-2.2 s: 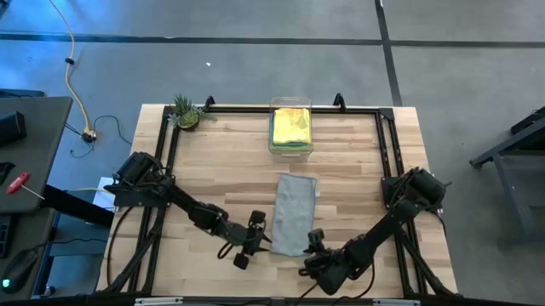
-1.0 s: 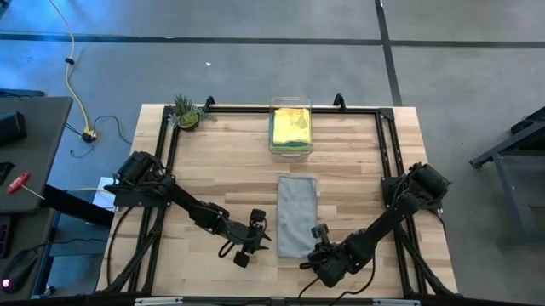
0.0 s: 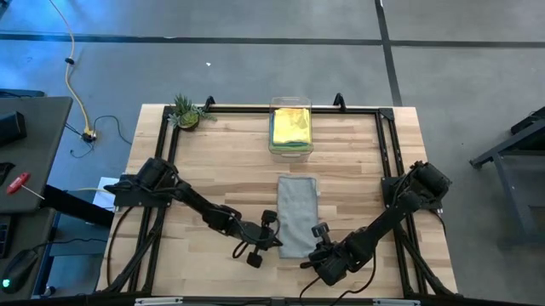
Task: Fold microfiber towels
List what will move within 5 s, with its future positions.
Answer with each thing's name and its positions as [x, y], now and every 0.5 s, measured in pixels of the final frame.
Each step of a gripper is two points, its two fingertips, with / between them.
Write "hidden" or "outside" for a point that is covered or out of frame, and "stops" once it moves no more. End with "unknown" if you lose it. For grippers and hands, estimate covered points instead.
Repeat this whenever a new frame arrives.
robot's left gripper: [282, 244]/[282, 244] [284, 241]/[284, 241] [284, 241]/[284, 241] [284, 240]/[283, 241] [276, 251]/[273, 256] [281, 251]/[276, 259] [283, 251]/[280, 256] [284, 250]/[284, 250] [288, 247]/[288, 247] [290, 241]/[290, 241] [292, 239]/[292, 239]
robot's right gripper: [315, 251]/[315, 251] [316, 251]/[316, 251] [321, 252]/[321, 252] [321, 258]/[320, 251] [316, 258]/[315, 246] [310, 258]/[309, 247] [309, 258]/[309, 247] [309, 259]/[309, 247] [303, 263]/[306, 246] [303, 258]/[306, 242] [309, 250]/[313, 237]

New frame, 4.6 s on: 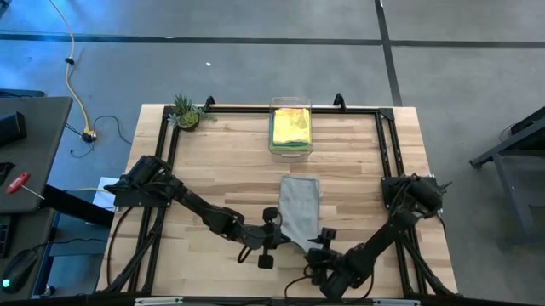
gray microfiber towel: [300, 213] [300, 212] [295, 215] [291, 219] [287, 222] [286, 223] [286, 222] [286, 219] [288, 212] [290, 206] [291, 200]
robot's left gripper: [291, 241]/[291, 241] [292, 238]/[292, 238] [289, 238]/[289, 238] [278, 233]/[278, 233] [271, 236]/[271, 236] [272, 230]/[272, 230] [272, 225]/[272, 225] [272, 222]/[272, 222] [272, 204]/[272, 204] [276, 190]/[276, 190] [277, 183]/[277, 183]
robot's right gripper: [304, 257]/[308, 241] [310, 249]/[313, 238] [313, 246]/[313, 244] [314, 244]/[315, 243] [310, 250]/[310, 249] [307, 259]/[310, 248] [289, 262]/[295, 246] [288, 250]/[290, 245] [297, 229]/[297, 229] [304, 208]/[304, 207] [306, 194]/[306, 193]

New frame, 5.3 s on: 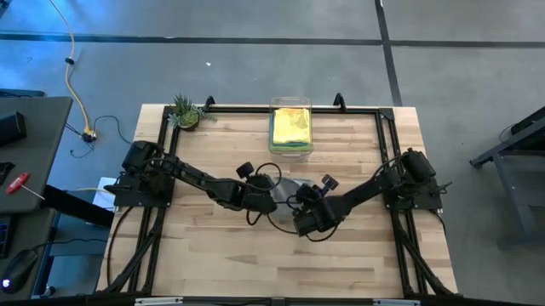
robot's left gripper: [269, 178]/[270, 181] [253, 183]/[255, 187] [248, 198]/[248, 198] [259, 211]/[259, 211] [277, 191]/[279, 196] [279, 172]/[285, 178] [285, 174]/[287, 177] [289, 176]/[289, 176] [287, 194]/[287, 195] [280, 184]/[284, 191] [277, 184]/[282, 190]
robot's right gripper: [306, 187]/[306, 187] [308, 179]/[309, 179] [308, 176]/[313, 171] [309, 192]/[310, 191] [307, 197]/[308, 197] stops

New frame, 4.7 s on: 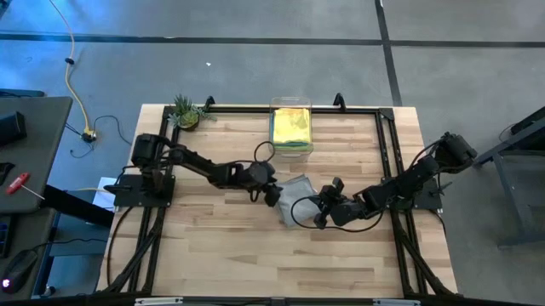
gray microfiber towel: [297, 201] [297, 201] [293, 200] [283, 212] [277, 236] [275, 240] [272, 240] [267, 239] [265, 225] [266, 209] [272, 204]
robot's left gripper: [277, 181]/[282, 189] [279, 188]/[281, 192] [285, 187]/[285, 187] [274, 230]/[274, 230] [266, 263]/[266, 263] [269, 252]/[269, 252] [269, 249]/[269, 249] [258, 231]/[258, 231] [252, 200]/[252, 200] [258, 183]/[258, 184] [253, 174]/[255, 181]
robot's right gripper: [309, 198]/[309, 198] [309, 198]/[309, 198] [309, 199]/[310, 197] [315, 208]/[318, 198] [316, 224]/[317, 213] [302, 259]/[301, 241] [293, 250]/[294, 241] [292, 243]/[292, 243] [283, 225]/[283, 225] [288, 199]/[288, 199] [299, 188]/[299, 188]

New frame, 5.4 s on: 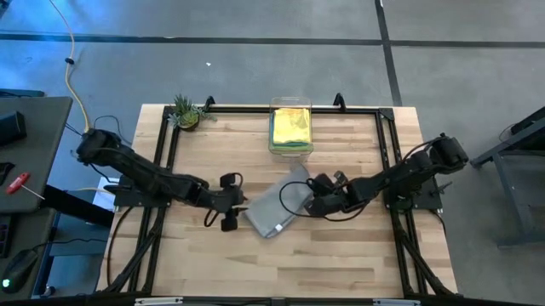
gray microfiber towel: [280, 201] [283, 201] [288, 215] [290, 219] [290, 219] [290, 219] [290, 219] [290, 219] [292, 220] [294, 223] [295, 224]
robot's left gripper: [248, 199]/[248, 208] [245, 202]/[245, 203] [258, 239]/[258, 239] [264, 253]/[264, 253] [263, 253]/[262, 258] [264, 252]/[262, 259] [264, 253]/[262, 260] [265, 251]/[263, 258] [265, 251]/[263, 258] [265, 251]/[263, 258] [274, 240]/[273, 244]
robot's right gripper: [312, 189]/[313, 189] [312, 208]/[316, 200] [311, 227]/[312, 224] [310, 247]/[311, 239] [306, 268]/[304, 258] [304, 261]/[303, 256] [301, 254]/[301, 254] [305, 244]/[305, 244] [311, 253]/[311, 253] [313, 258]/[313, 258] [318, 253]/[318, 253]

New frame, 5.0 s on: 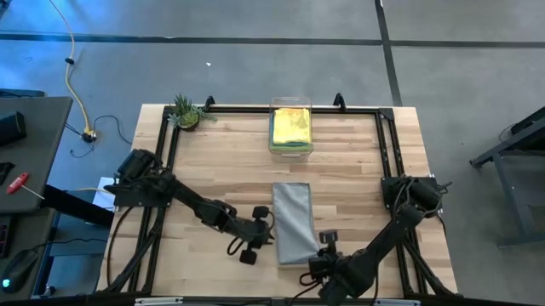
robot's left gripper: [274, 240]/[273, 244] [274, 241]/[274, 242] [277, 234]/[277, 234] [280, 222]/[280, 222] [276, 213]/[276, 213] [276, 213]/[276, 213] [276, 213]/[276, 213] [276, 213]/[276, 213] [275, 212]/[275, 212] [275, 212]/[275, 212] [274, 227]/[274, 227]
robot's right gripper: [318, 253]/[318, 253] [320, 264]/[320, 264] [322, 244]/[324, 236] [314, 202]/[318, 197] [312, 186]/[319, 182] [308, 190]/[312, 188] [309, 188]/[309, 188] [308, 189]/[311, 187] [309, 190]/[312, 188] [309, 190]/[310, 190] [311, 198]/[314, 193]

